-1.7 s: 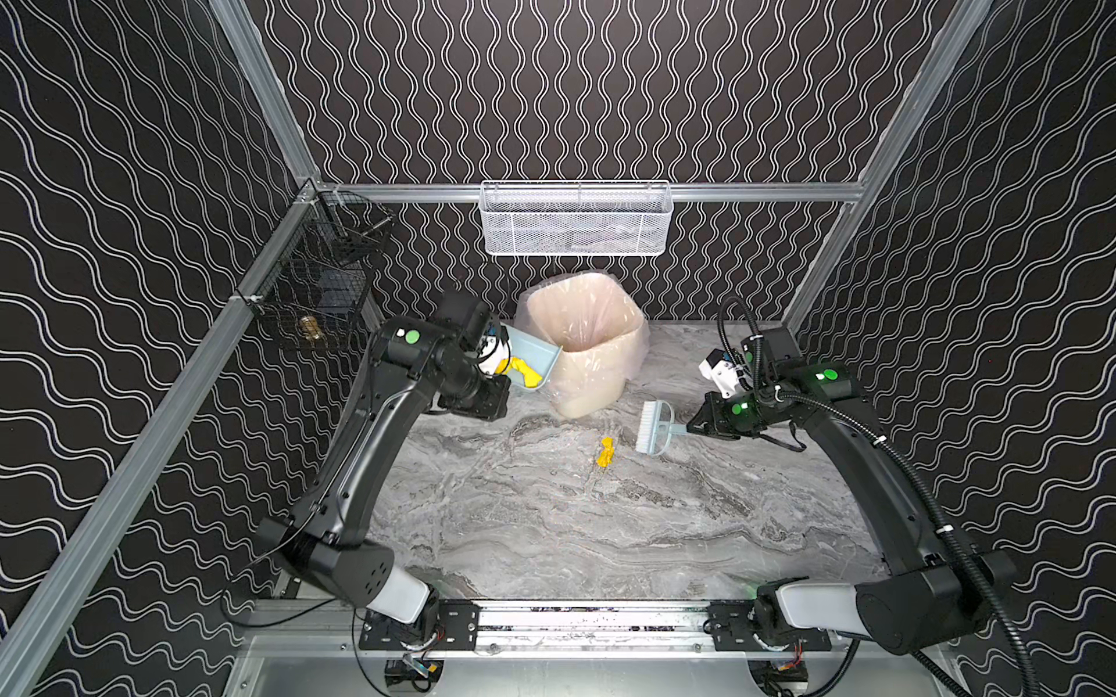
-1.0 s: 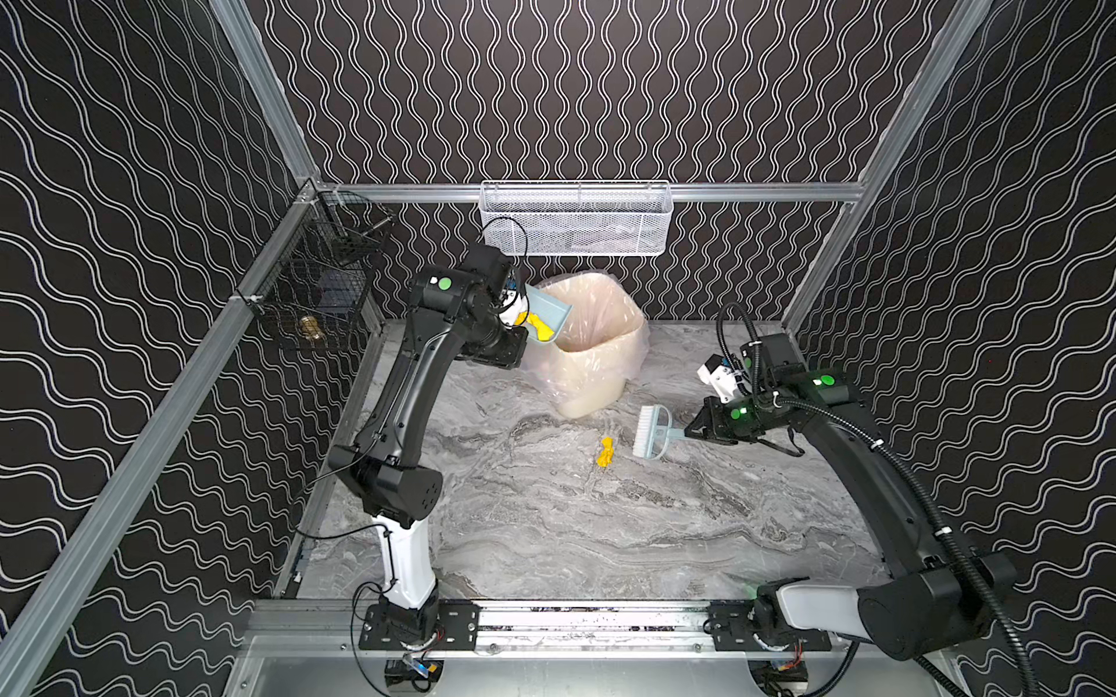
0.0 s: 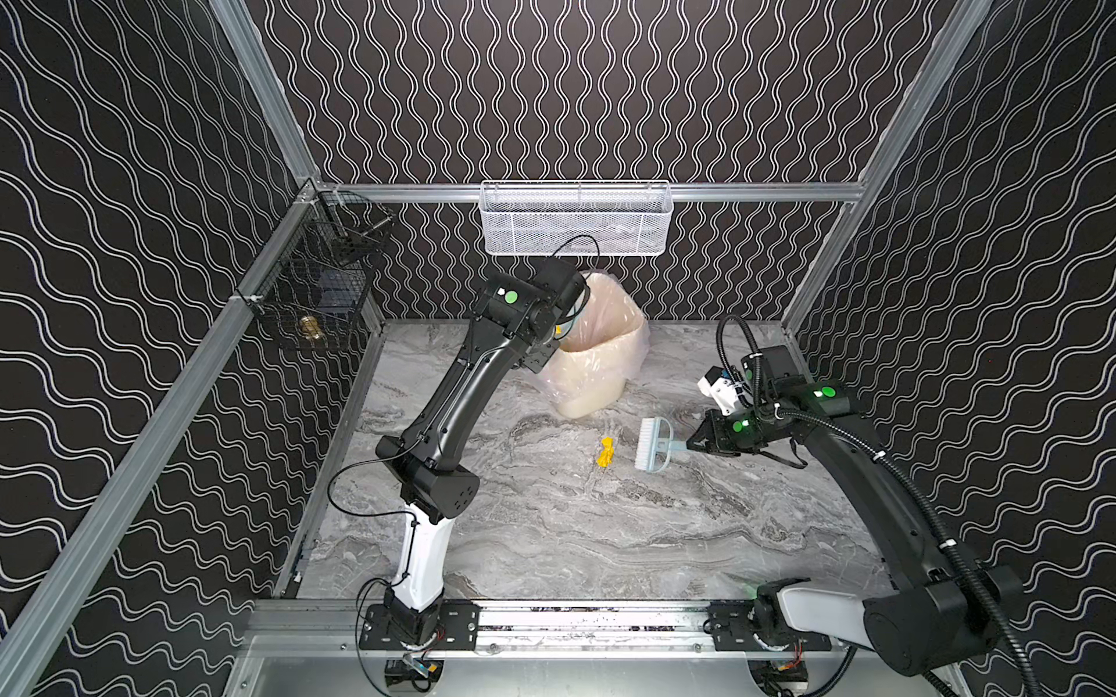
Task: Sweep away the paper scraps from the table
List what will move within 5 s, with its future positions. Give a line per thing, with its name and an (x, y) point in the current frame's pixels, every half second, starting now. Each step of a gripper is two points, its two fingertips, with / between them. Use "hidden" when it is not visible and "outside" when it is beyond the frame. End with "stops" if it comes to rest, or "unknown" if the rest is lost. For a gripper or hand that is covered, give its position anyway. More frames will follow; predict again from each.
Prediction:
light blue dustpan: (563, 319) (565, 308) (568, 297) (566, 329) (561, 389) (561, 444) (569, 480) (586, 493) (595, 492) (603, 492) (605, 489)
light blue hand brush: (661, 446) (662, 448) (662, 449) (660, 447) (656, 442) (630, 446) (622, 461) (647, 460) (655, 454) (663, 447) (639, 460)
yellow paper scrap: (605, 451) (605, 451) (605, 451) (605, 451) (605, 451) (606, 451) (620, 453) (643, 458) (642, 457) (640, 455) (620, 467)
robot's left gripper: (512, 343)/(521, 350) (519, 342)/(525, 350) (518, 336)/(523, 345) (515, 335)/(523, 344) (514, 428)/(524, 435) (514, 508)/(524, 512) (533, 524)/(543, 528) (547, 530)/(556, 534) (560, 524)/(568, 529) (568, 519)/(576, 524) (569, 517)/(577, 521)
robot's right gripper: (689, 443)/(690, 443) (690, 445)/(691, 445) (691, 449)/(692, 449) (692, 442)/(694, 442) (684, 440)/(686, 440) (640, 443)/(641, 443) (646, 454)/(647, 455) (671, 454)/(673, 454) (692, 435)/(694, 435) (669, 437)/(671, 436) (647, 450)/(649, 448)

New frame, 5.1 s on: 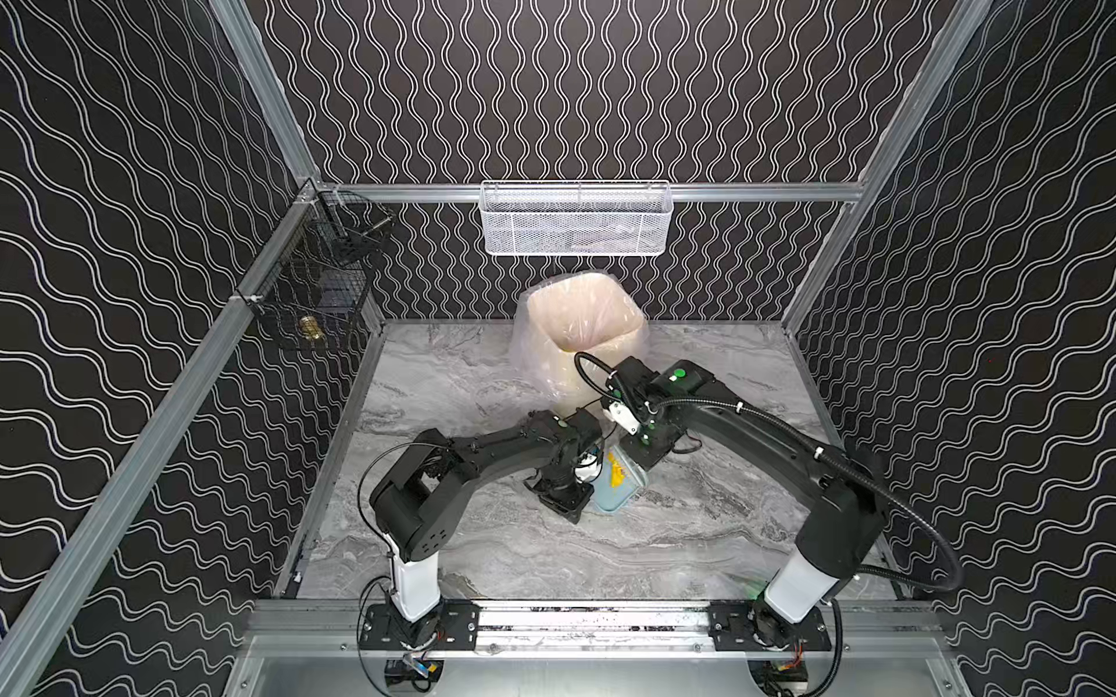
light blue dustpan: (605, 488) (603, 488) (597, 486) (592, 484) (573, 461) (546, 425) (525, 361) (533, 337) (547, 322) (555, 317) (562, 314)
light blue hand brush: (633, 464) (647, 462) (652, 449) (657, 437) (662, 433) (666, 436) (671, 436) (669, 445) (665, 456) (662, 460) (658, 463)
yellow paper scrap: (616, 470) (610, 477) (599, 478) (588, 479) (570, 460) (548, 429) (529, 368) (537, 342) (553, 326) hidden hidden
robot's left gripper: (569, 517)/(577, 521) (567, 519)/(575, 524) (567, 520)/(574, 524) (560, 523)/(567, 528) (540, 516)/(549, 520) (521, 480)/(532, 482) (504, 418)/(515, 418) (509, 372)/(519, 373) (515, 359)/(526, 362) (521, 352)/(531, 356) (518, 343)/(526, 350)
robot's right gripper: (642, 454)/(643, 452) (655, 453)/(657, 452) (634, 443)/(635, 442) (653, 442)/(655, 441) (685, 427)/(687, 426) (686, 432)/(687, 432) (691, 432)/(693, 431) (690, 446)/(692, 445) (688, 455)/(689, 454) stops

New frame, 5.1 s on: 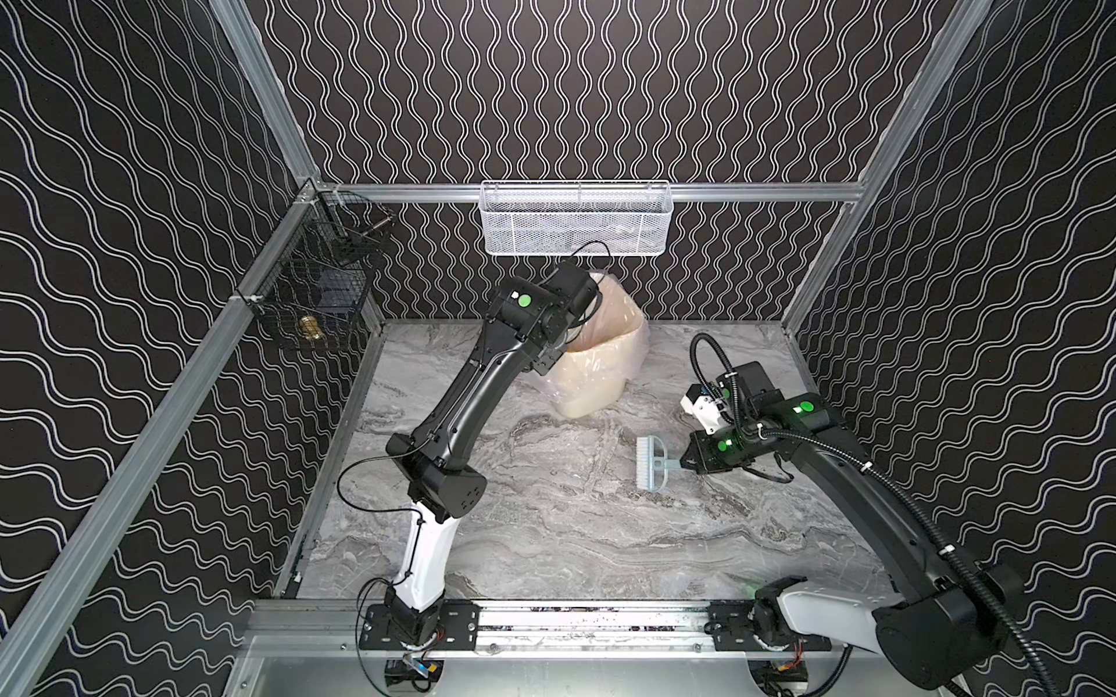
light blue dustpan: (563, 314) (565, 304) (566, 295) (538, 306) (503, 381) (492, 442) (504, 456) (511, 468) stops
light blue hand brush: (657, 464) (657, 464) (656, 464) (663, 449) (684, 432) (685, 441) (675, 455) stops
robot's left gripper: (518, 343)/(526, 350) (516, 333)/(523, 342) (516, 327)/(520, 337) (497, 350)/(506, 358) (477, 450)/(488, 453) (492, 497)/(502, 496) (504, 505)/(513, 502) (510, 514)/(519, 512) (514, 515)/(523, 512) (493, 510)/(528, 503) (470, 454)/(515, 457)
robot's right gripper: (682, 460)/(684, 460) (680, 461)/(681, 460) (680, 462)/(682, 462) (686, 451)/(687, 450) (712, 430)/(714, 431) (712, 441)/(713, 442) (704, 460)/(705, 461) (704, 460)/(717, 477) (712, 449)/(734, 476) (696, 416)/(728, 430) (706, 414)/(746, 418)

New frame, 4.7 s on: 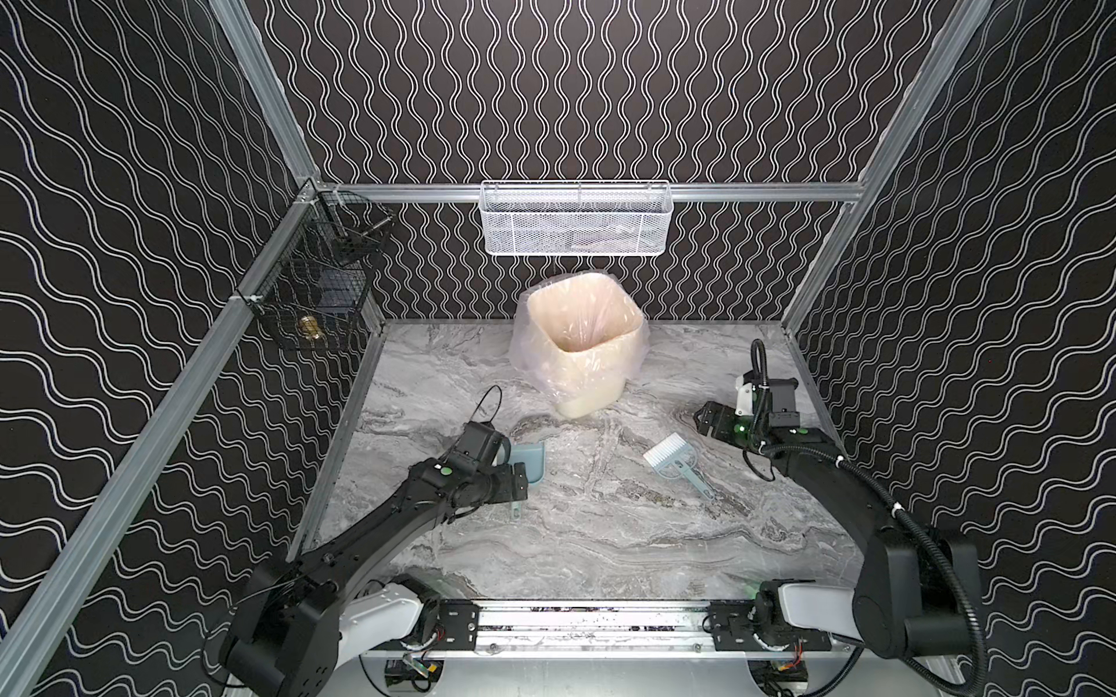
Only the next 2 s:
robot's left gripper: (484, 488)/(526, 483) (455, 437)/(500, 441) (420, 423)/(462, 425) (431, 419)/(470, 422) (433, 418)/(474, 422)
robot's right gripper: (698, 413)/(734, 423) (712, 409)/(753, 411) (726, 412)/(767, 416) stops

